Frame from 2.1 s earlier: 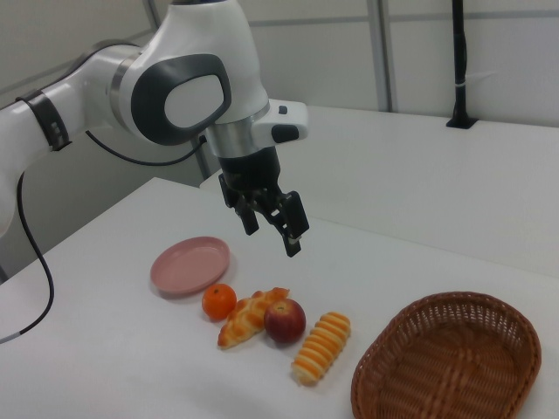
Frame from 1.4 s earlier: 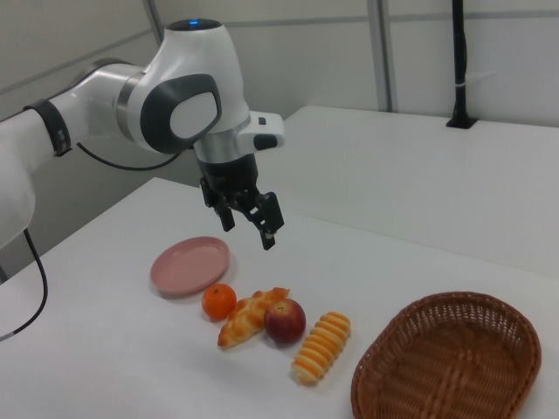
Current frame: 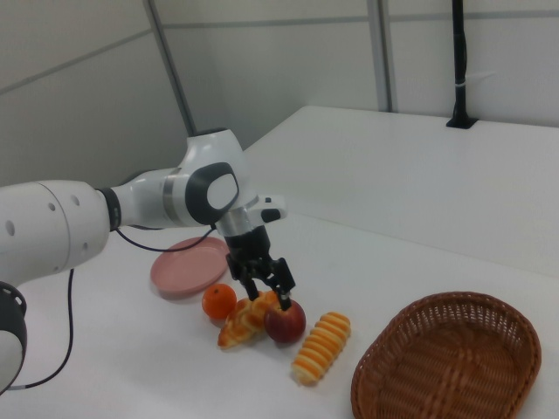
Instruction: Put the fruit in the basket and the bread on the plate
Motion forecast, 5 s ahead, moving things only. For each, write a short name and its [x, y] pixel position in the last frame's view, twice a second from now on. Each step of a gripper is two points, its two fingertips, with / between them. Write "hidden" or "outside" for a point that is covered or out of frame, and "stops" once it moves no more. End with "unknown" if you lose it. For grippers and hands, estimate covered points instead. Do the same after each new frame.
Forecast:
red apple: [285, 320] [287, 323] [289, 323] [291, 323] [301, 311] [333, 293] [406, 374] [408, 398] [390, 399] stops
gripper: [286, 308]/[256, 299] [303, 320]/[272, 312] [302, 317]/[272, 310] [300, 329]/[271, 321] [301, 316]/[274, 309] [356, 301]/[323, 284] [455, 414]/[412, 387] [440, 400]/[393, 373] [393, 343]/[352, 325] [341, 344]/[304, 330] [334, 365]/[299, 352]

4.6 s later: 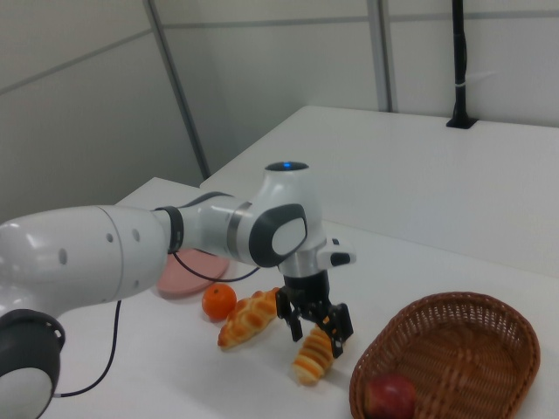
striped bread roll: [321, 347] [314, 334] [306, 321] [233, 279] [194, 257] [197, 262] [200, 266] stops
orange: [219, 301] [219, 301] [219, 301] [219, 301] [219, 301] [219, 301] [219, 301] [219, 301] [220, 300] [238, 286] [255, 272]
gripper: [338, 355]/[301, 340] [330, 365]/[301, 354] [300, 335]/[291, 332] [223, 266]/[219, 266] [181, 268]/[178, 267] [195, 272]/[189, 271] [206, 250]/[186, 244] [221, 268]/[193, 264] [230, 301]/[201, 296] [232, 306]/[204, 302] [236, 296]/[213, 292]

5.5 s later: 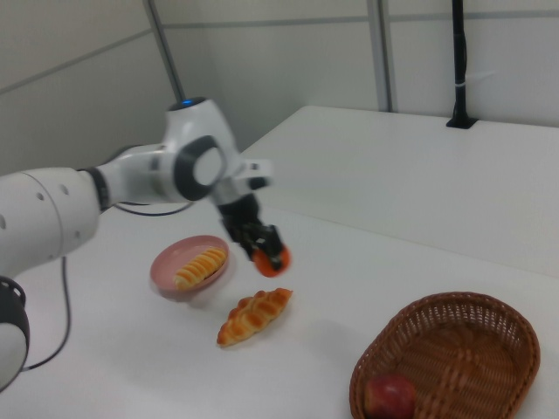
red apple: [390, 399] [390, 399] [391, 385] [392, 372] stops
orange: [272, 258] [367, 307] [405, 333] [423, 348] stops
golden croissant: [253, 316] [253, 316] [253, 316] [253, 316] [253, 316] [253, 316] [245, 300] [232, 275] [217, 260] [200, 258] [183, 257]
gripper: [280, 269]/[257, 260] [375, 320]/[349, 303] [422, 351]/[395, 330] [425, 352]/[391, 325] [320, 301]/[289, 283] [253, 307]/[223, 296] [261, 329]/[232, 318] [253, 309]/[239, 303] [189, 253]/[185, 251] [171, 252]/[167, 251] [182, 255]/[167, 254]

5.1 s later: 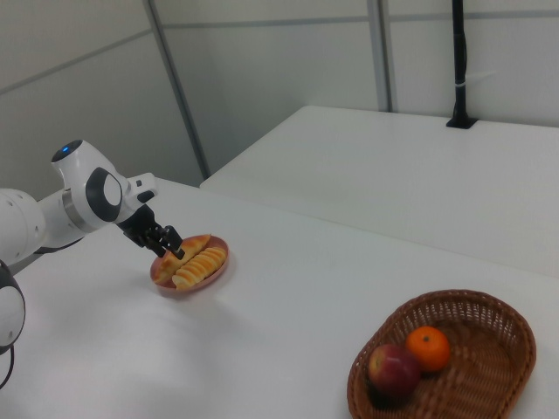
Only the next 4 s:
gripper: [182, 255]/[165, 253] [186, 248]/[161, 244] [234, 230]/[200, 221] [231, 257]/[196, 244] [244, 262]/[210, 246] [253, 259]/[219, 241] [260, 253]/[222, 238] [262, 251]/[225, 234] [261, 247]/[224, 230]

